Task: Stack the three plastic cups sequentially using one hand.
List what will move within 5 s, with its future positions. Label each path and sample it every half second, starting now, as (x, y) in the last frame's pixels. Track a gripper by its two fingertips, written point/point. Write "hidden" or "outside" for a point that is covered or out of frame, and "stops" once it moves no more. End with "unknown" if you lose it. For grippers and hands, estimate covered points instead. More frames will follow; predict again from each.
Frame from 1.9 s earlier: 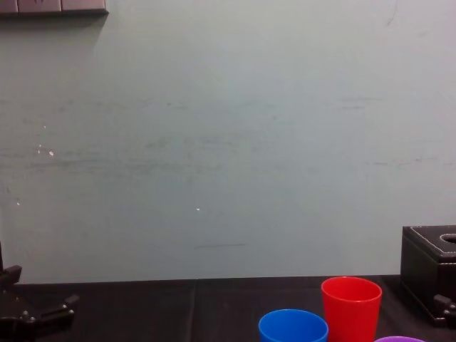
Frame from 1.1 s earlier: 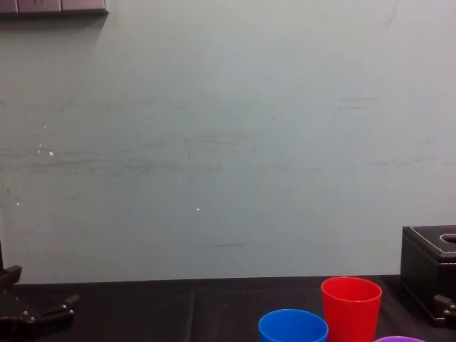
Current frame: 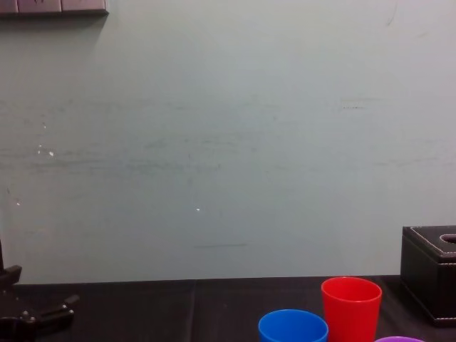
purple plastic cup: (398, 341) (398, 341) (398, 341) (397, 341) (396, 341) (396, 341) (398, 341) (406, 341) (404, 293) (381, 243) (361, 237)
right gripper: outside outside outside outside (370, 341)/(418, 341) (371, 341)/(413, 341) (372, 341)/(412, 341) (372, 340)/(415, 324) (365, 284)/(410, 265) (344, 230)/(389, 215) (327, 224)/(372, 211)

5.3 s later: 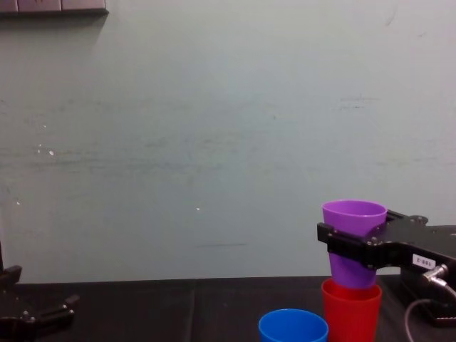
purple plastic cup: (354, 244) (354, 256) (351, 266) (352, 272) (353, 278) (352, 297) (351, 307) stops
right gripper: (321, 232)/(366, 217) (321, 245)/(366, 229) (319, 256)/(363, 239) (320, 262)/(365, 246) (320, 265)/(362, 246) (318, 264)/(363, 244) (333, 252)/(382, 230) (337, 269)/(387, 250) (328, 310)/(378, 298) (313, 341)/(364, 336) (285, 341)/(338, 331)

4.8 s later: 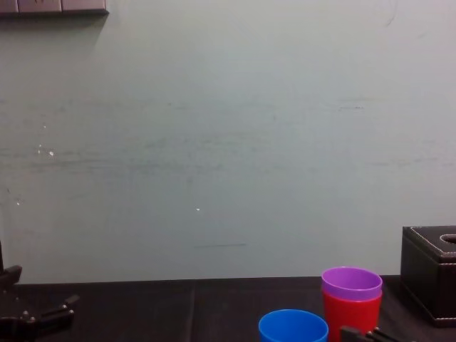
blue plastic cup: (294, 341) (294, 341) (290, 341) (290, 341) (290, 341) (293, 338) (296, 332) (317, 250) (338, 228) (347, 234) (349, 249)
right gripper: (292, 341)/(344, 335) (274, 341)/(328, 326) (260, 341)/(312, 321) (260, 341)/(307, 323) (259, 341)/(301, 325) (263, 335)/(304, 316) (267, 327)/(310, 304) (289, 234)/(331, 219) (311, 209)/(353, 198) (321, 216)/(362, 205) (323, 233)/(363, 220)

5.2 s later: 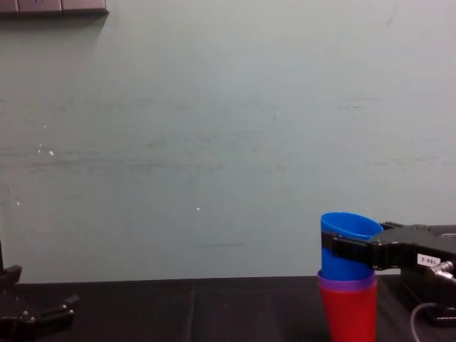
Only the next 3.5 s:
blue plastic cup: (349, 254) (353, 264) (354, 273) (355, 282) (354, 289) (354, 295) stops
right gripper: (324, 239)/(363, 227) (329, 249)/(368, 235) (329, 261)/(369, 245) (330, 270)/(371, 253) (336, 269)/(379, 251) (342, 268)/(387, 250) (376, 300)/(423, 279) (425, 322)/(451, 299)

